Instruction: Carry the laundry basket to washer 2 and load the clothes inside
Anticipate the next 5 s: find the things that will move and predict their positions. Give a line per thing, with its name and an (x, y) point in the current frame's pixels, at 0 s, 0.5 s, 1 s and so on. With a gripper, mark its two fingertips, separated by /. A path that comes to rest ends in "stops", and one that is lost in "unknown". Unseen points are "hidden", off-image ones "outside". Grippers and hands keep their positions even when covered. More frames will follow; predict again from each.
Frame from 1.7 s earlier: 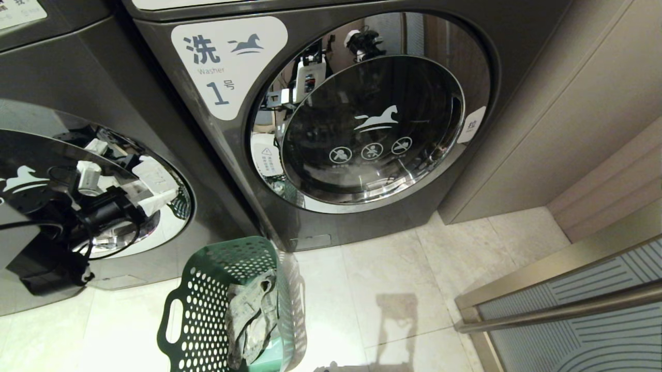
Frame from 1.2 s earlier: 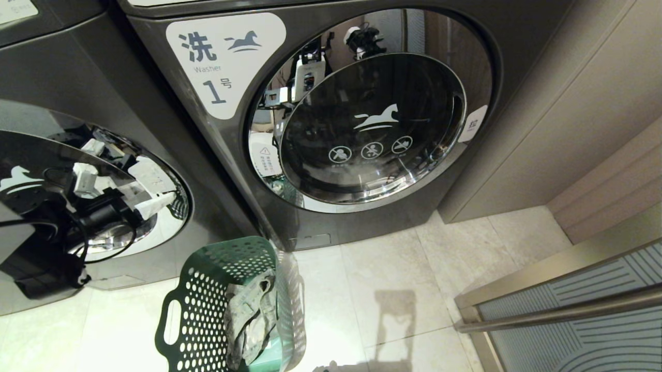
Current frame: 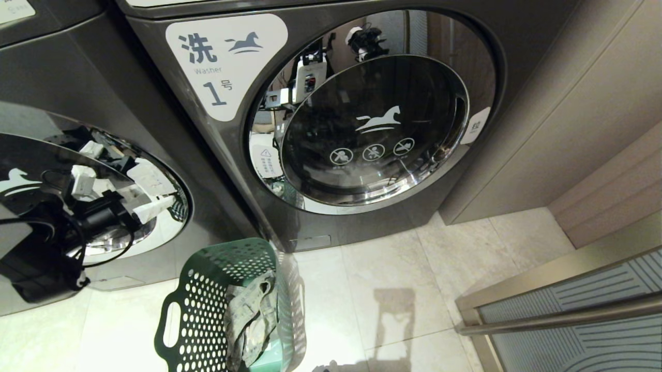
robot's left gripper: (182, 196)/(192, 214) (183, 201)/(193, 220) (183, 210)/(188, 232) (175, 210)/(182, 231) (130, 210)/(144, 227) (57, 202)/(80, 218) outside outside outside/(1, 213) (78, 243)/(81, 260) (131, 223)/(131, 243)

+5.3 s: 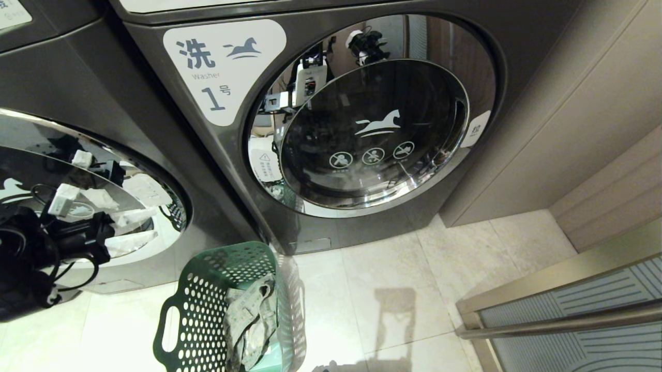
robot's left gripper: (148, 216)/(148, 238) (148, 212)/(149, 235) (138, 211)/(140, 234) (125, 212)/(128, 235) (140, 206)/(144, 228) (136, 204)/(140, 226) (133, 204)/(138, 226) (132, 202)/(139, 224) (135, 198)/(144, 218) (149, 195)/(156, 216) (157, 202)/(158, 226)

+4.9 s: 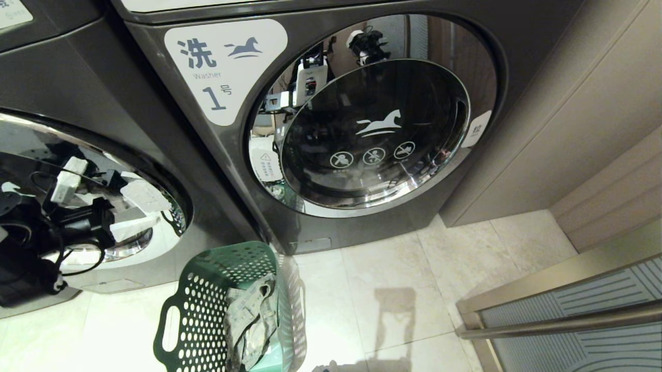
round glass washer door: (56, 193) (52, 197) (48, 199) (34, 233) (21, 266) (8, 299) (4, 323) (1, 339) (2, 336) (3, 327) (4, 317)
robot's left gripper: (157, 201)/(159, 224) (136, 205)/(140, 228) (74, 218)/(84, 238) outside outside stops

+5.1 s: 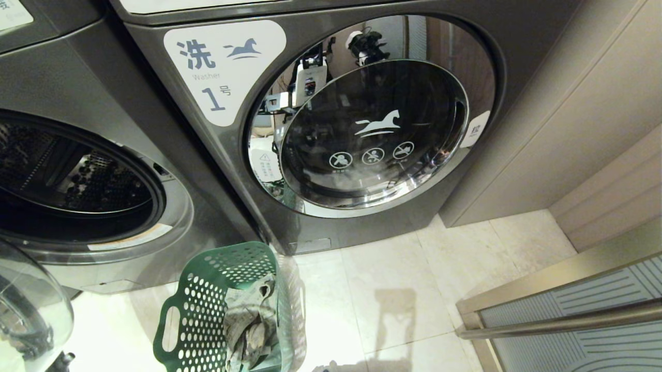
round glass washer door: (4, 314) (4, 312) (3, 322) (1, 338) (0, 344) (0, 346) hidden hidden hidden hidden hidden
robot's left gripper: outside outside outside outside outside outside outside outside (32, 362)/(35, 361) outside outside

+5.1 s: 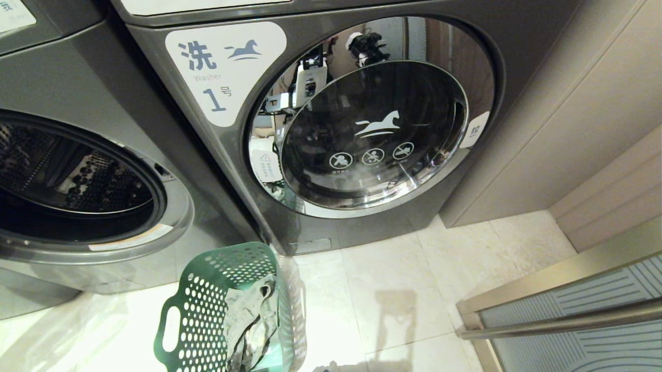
round glass washer door: hidden hidden hidden (0, 279) (0, 284) (0, 289) (0, 292) (0, 295) (1, 297) (3, 297) (8, 297)

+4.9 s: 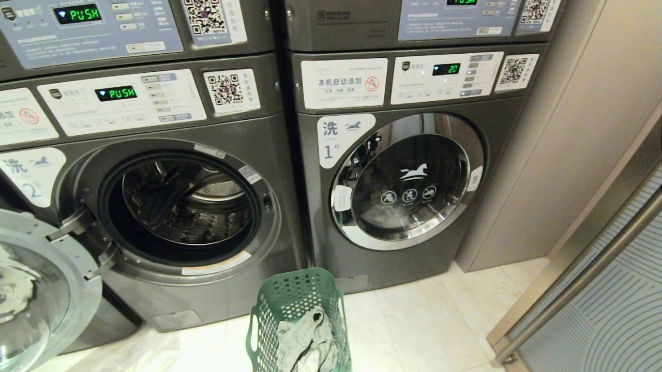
round glass washer door: (5, 298) (25, 295) (50, 290) (108, 258) (197, 219) (284, 198) (327, 193) (328, 205) (327, 220) (326, 221) (324, 209)

